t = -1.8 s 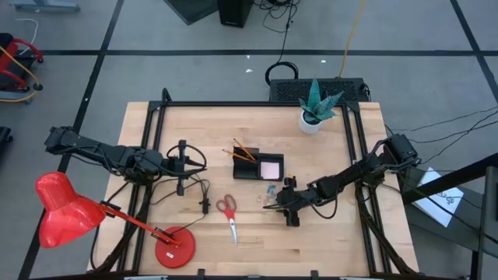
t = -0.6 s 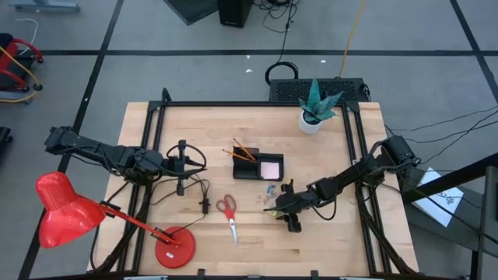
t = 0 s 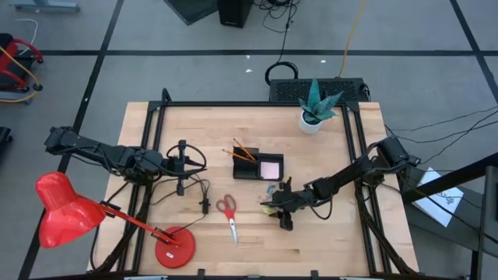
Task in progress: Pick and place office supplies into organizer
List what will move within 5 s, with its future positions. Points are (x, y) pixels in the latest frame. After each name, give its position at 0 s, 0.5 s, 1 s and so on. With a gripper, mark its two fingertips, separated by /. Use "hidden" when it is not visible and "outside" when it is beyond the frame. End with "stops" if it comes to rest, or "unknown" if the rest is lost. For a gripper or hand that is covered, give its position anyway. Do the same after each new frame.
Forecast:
yellow-green binder clip: (268, 210) (269, 217) (268, 218) (268, 219) (270, 212) (258, 194) (253, 185) (249, 175) (245, 169) (244, 171) (245, 177)
robot's right gripper: (273, 215)/(273, 207) (279, 220)/(279, 213) (283, 217)/(280, 210) (282, 215)/(280, 211) (275, 210)/(274, 208) (258, 197)/(258, 194) (246, 179)/(246, 177) (245, 169)/(245, 167) (245, 171)/(246, 169) (244, 173)/(244, 169) (244, 176)/(244, 170)

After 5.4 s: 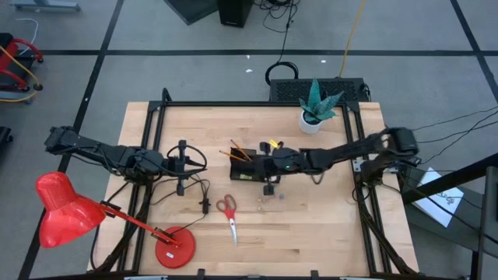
robot's left gripper: (207, 167)/(207, 169) (208, 163)/(208, 166) (209, 161)/(209, 163) (210, 161)/(210, 164) (235, 179)/(235, 182) (255, 188)/(254, 191) (254, 197)/(253, 199) (258, 200)/(255, 211) (259, 202)/(256, 213) (265, 206)/(261, 217) (262, 206)/(258, 216)
robot's right gripper: (245, 174)/(245, 168) (264, 168)/(264, 168) (274, 166)/(274, 166) (275, 167)/(275, 167) (277, 151)/(277, 151) stops

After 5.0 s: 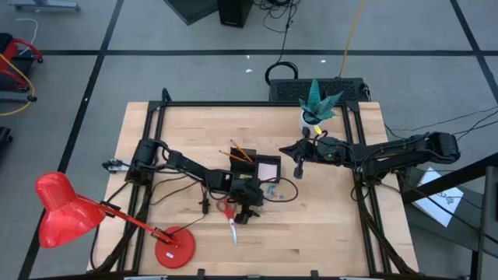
robot's left gripper: (262, 206)/(258, 216) (260, 204)/(256, 214) (260, 204)/(256, 214) (259, 206)/(258, 210) (260, 206)/(259, 210) (249, 174)/(248, 177) (246, 171)/(246, 174) (246, 171)/(245, 175) (246, 170)/(246, 179) (259, 193)/(257, 202) (266, 194)/(264, 203)

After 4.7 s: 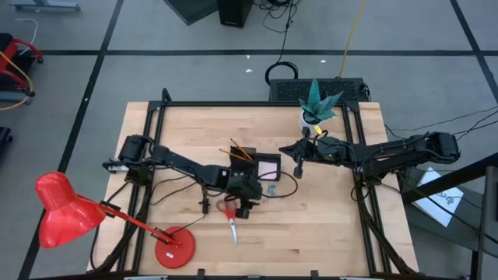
robot's left gripper: (262, 194)/(260, 203) (266, 196)/(264, 205) (265, 198)/(263, 206) (264, 200)/(263, 205) (264, 203)/(263, 204) (255, 198)/(253, 203) (253, 207)/(250, 213) (253, 206)/(249, 211) (251, 207)/(248, 212) stops

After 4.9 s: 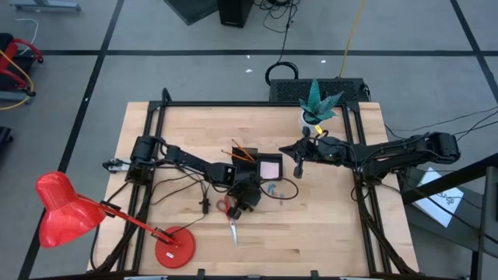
robot's left gripper: (249, 208)/(247, 212) (249, 207)/(247, 211) (249, 184)/(247, 187) (250, 171)/(249, 174) (250, 170)/(248, 178) (250, 179)/(248, 185) (255, 186)/(255, 186) (267, 187)/(265, 196) (257, 181)/(256, 187) (232, 175)/(231, 176) (226, 174)/(226, 175)
robot's right gripper: (279, 149)/(279, 149) (279, 149)/(279, 149) (279, 149)/(279, 149) (279, 149)/(279, 149) (279, 149)/(279, 149) (279, 149)/(279, 149) (279, 149)/(279, 149) (279, 149)/(279, 149) (282, 156)/(282, 156) (287, 191)/(286, 189) (285, 207)/(283, 196)

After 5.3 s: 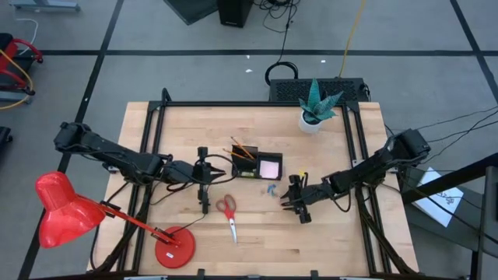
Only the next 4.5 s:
robot's right gripper: (283, 209)/(281, 199) (282, 207)/(281, 200) (279, 208)/(278, 201) (283, 208)/(282, 201) (286, 207)/(285, 201) (282, 207)/(282, 205) (270, 205)/(269, 203) (252, 181)/(252, 178) (248, 173)/(248, 170) (247, 169)/(247, 166)

